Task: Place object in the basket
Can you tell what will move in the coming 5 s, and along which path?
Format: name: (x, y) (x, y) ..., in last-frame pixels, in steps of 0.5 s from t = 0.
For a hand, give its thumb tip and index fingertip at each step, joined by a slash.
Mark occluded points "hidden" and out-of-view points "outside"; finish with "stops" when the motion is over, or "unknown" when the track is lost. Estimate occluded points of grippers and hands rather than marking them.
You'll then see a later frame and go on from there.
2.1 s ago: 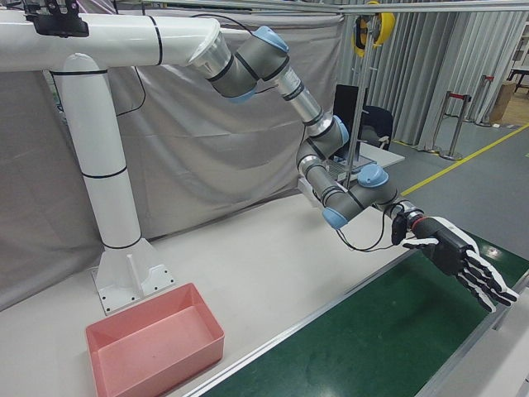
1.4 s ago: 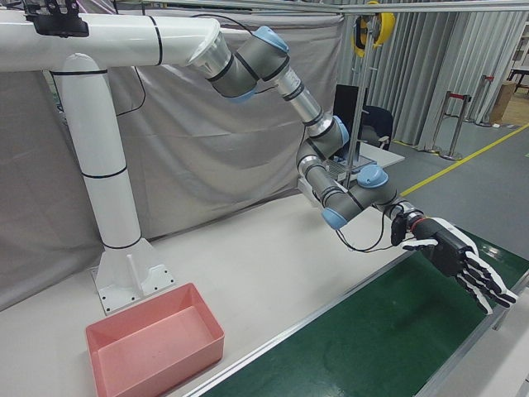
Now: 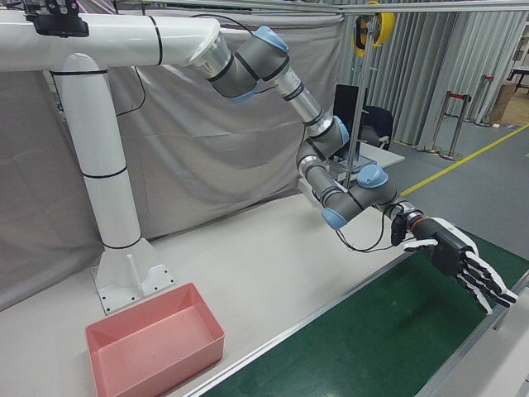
yellow-capped drink bottle: hidden hidden (228, 392) (246, 388) (263, 383) (277, 378) (294, 373) (308, 366) (321, 358) (333, 351) (345, 342)
five-fingered robot hand: (403, 247)/(517, 299) (404, 247)/(517, 299) (404, 247)/(517, 299) (404, 247)/(517, 299) (390, 258)/(501, 319) (365, 276)/(475, 354) (346, 289)/(467, 383) (342, 291)/(462, 386) (348, 286)/(460, 371) (353, 280)/(457, 356) (350, 278)/(456, 357)

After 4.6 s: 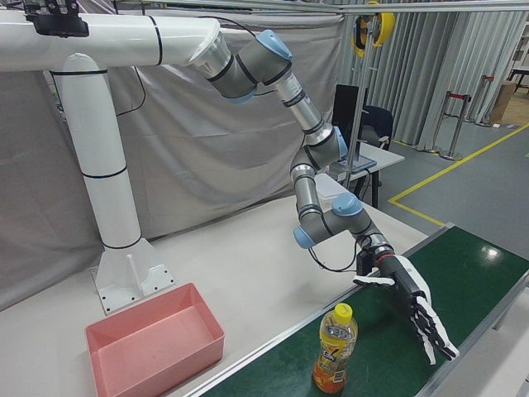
yellow-capped drink bottle: (335, 350) (346, 341) (358, 332) (368, 324) (375, 319) (373, 306) (351, 278) (290, 279) (222, 286) (154, 293) (144, 318)
five-fingered robot hand: (354, 280)/(457, 355) (350, 278)/(456, 357) (346, 277)/(455, 359) (346, 280)/(446, 361) (354, 293)/(417, 361) (351, 293)/(387, 343) (328, 267)/(352, 288) (268, 265)/(280, 289) (201, 267)/(202, 299) (135, 269)/(124, 310) (121, 267)/(108, 318)

